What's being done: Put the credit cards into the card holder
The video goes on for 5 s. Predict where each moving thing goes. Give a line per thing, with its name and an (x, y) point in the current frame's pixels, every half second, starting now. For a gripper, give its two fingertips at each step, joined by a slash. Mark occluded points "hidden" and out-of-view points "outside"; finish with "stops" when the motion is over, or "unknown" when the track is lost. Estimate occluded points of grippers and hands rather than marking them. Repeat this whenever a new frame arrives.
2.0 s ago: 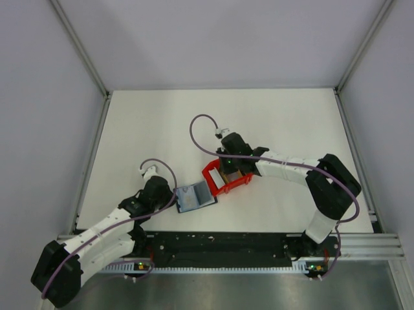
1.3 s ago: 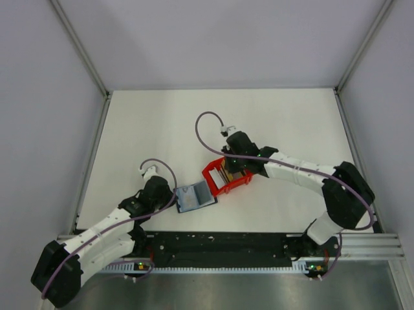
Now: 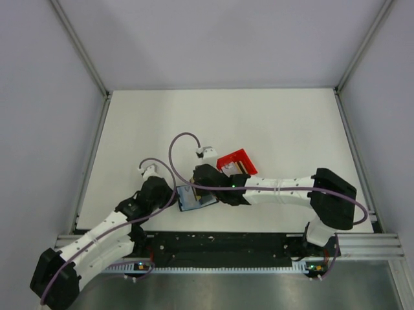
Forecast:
gold card with black stripe: (197, 190) (189, 195) (192, 196) hidden hidden hidden hidden hidden hidden hidden hidden
robot's right gripper: (194, 184)/(194, 184) (183, 191)/(183, 191) (187, 189)/(187, 189) (194, 186)/(194, 186) (188, 185)/(188, 185) (183, 186)/(183, 186) (184, 188)/(184, 188) (189, 187)/(189, 187) (188, 187)/(188, 187) (187, 186)/(187, 186) (198, 187)/(198, 187)

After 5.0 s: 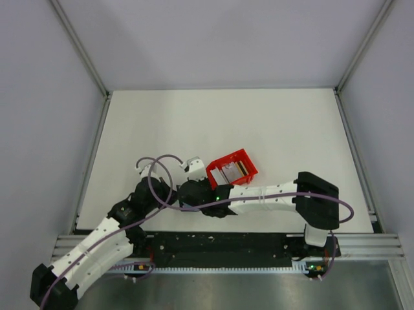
gold card with black stripe: hidden (204, 196) (196, 194) (196, 194) (195, 194) (194, 194) (190, 196) (194, 198) (192, 201) (193, 200) (189, 202)
robot's right gripper: (198, 187)/(198, 187) (201, 190)/(201, 190) (196, 189)/(196, 189) (194, 190)/(194, 190) (195, 188)/(195, 188) (193, 190)/(193, 190) (190, 193)/(190, 193) (191, 196)/(196, 195) (188, 200)/(193, 198) stops

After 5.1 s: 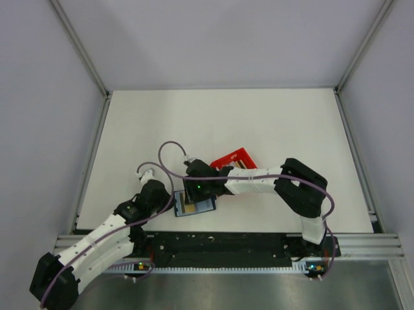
gold card with black stripe: (188, 202) (186, 203) (184, 201) (183, 201) (185, 198) (185, 197) (185, 198) (183, 199) (182, 198) (183, 197) (183, 194)
robot's left gripper: (175, 200)/(175, 200) (174, 200)/(174, 200) (174, 200)/(174, 200) (172, 200)/(172, 200) (173, 198)/(173, 198) (172, 195)/(172, 195) (172, 197)/(172, 197) (172, 197)/(172, 197) (171, 197)/(171, 197) (171, 195)/(171, 195) (171, 190)/(171, 190)
robot's right gripper: (186, 203)/(192, 201) (184, 204)/(190, 202) (186, 201)/(189, 200) (183, 201)/(186, 200) (187, 192)/(193, 190) (196, 189)/(201, 188) (187, 201)/(192, 199) (184, 201)/(188, 200) (183, 201)/(188, 199) (193, 187)/(198, 185) (210, 180)/(217, 178)

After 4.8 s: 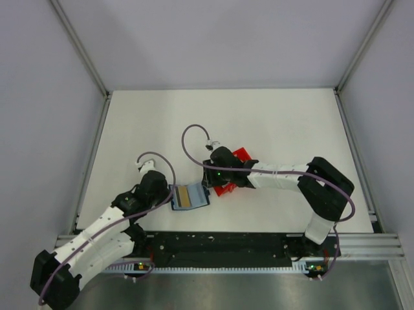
red plastic bin: (232, 170) (250, 164) stops
blue card holder: (190, 196) (189, 193) (197, 194) (201, 194) (200, 197) (198, 197) (197, 197) (195, 196) (193, 197) (190, 198) (187, 197)
gold card with black stripe: (183, 196) (183, 192) (192, 191) (195, 191) hidden hidden hidden hidden hidden hidden hidden
robot's left gripper: (171, 194)/(171, 194) (174, 185)/(174, 185) (186, 182)/(188, 183) (196, 187)/(199, 187) (199, 191)/(207, 191) (197, 194)/(198, 194) (195, 195)/(195, 195) (192, 194)/(193, 194) stops
robot's right gripper: (203, 183)/(209, 181) (216, 185)/(221, 183) (209, 188)/(214, 185) (210, 196)/(214, 193) (215, 197)/(219, 194) (218, 203)/(220, 195) (210, 202)/(212, 193) (203, 198)/(205, 188) (201, 201)/(202, 191) (199, 201)/(200, 192) (196, 200)/(196, 194)

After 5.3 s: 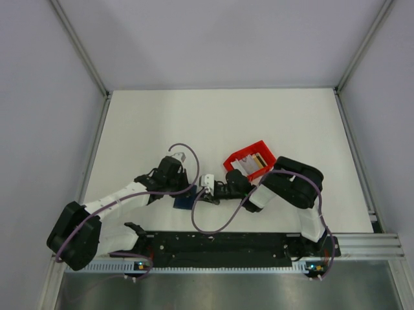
robot's left gripper: (191, 193)/(192, 193) (185, 190)/(196, 188) (181, 187)/(193, 185) (169, 185)/(183, 181) (172, 188)/(185, 184) (173, 188)/(185, 184) (174, 188)/(186, 185) (175, 187)/(186, 184) (176, 186)/(187, 182) (177, 184)/(188, 180) (190, 189)/(190, 189)
robot's right gripper: (195, 197)/(195, 197) (205, 199)/(205, 199) (202, 205)/(204, 198) (187, 203)/(189, 196) (189, 201)/(193, 193) (193, 201)/(197, 193) (191, 201)/(195, 193) (191, 198)/(191, 198) (195, 205)/(196, 205) (195, 204)/(195, 203) (197, 199)/(197, 199)

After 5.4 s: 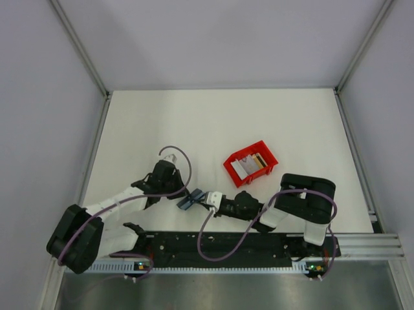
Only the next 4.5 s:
blue card holder: (191, 199) (195, 199) (198, 200) (201, 200) (205, 200) (208, 201) (211, 201) (215, 201) stops
robot's left gripper: (188, 193)/(188, 193) (190, 194)/(190, 194) (191, 196)/(191, 196) (194, 197)/(194, 197) (203, 196)/(203, 196) (207, 192)/(207, 192) (214, 202)/(214, 202) (216, 199)/(216, 199) stops
robot's right gripper: (197, 199)/(197, 199) (196, 200)/(196, 200) (194, 194)/(194, 194) (203, 201)/(206, 194) (221, 203)/(227, 191) (221, 176)/(231, 172) (231, 207)/(238, 203) (223, 210)/(235, 205) (225, 201)/(234, 202) (226, 203)/(229, 203)

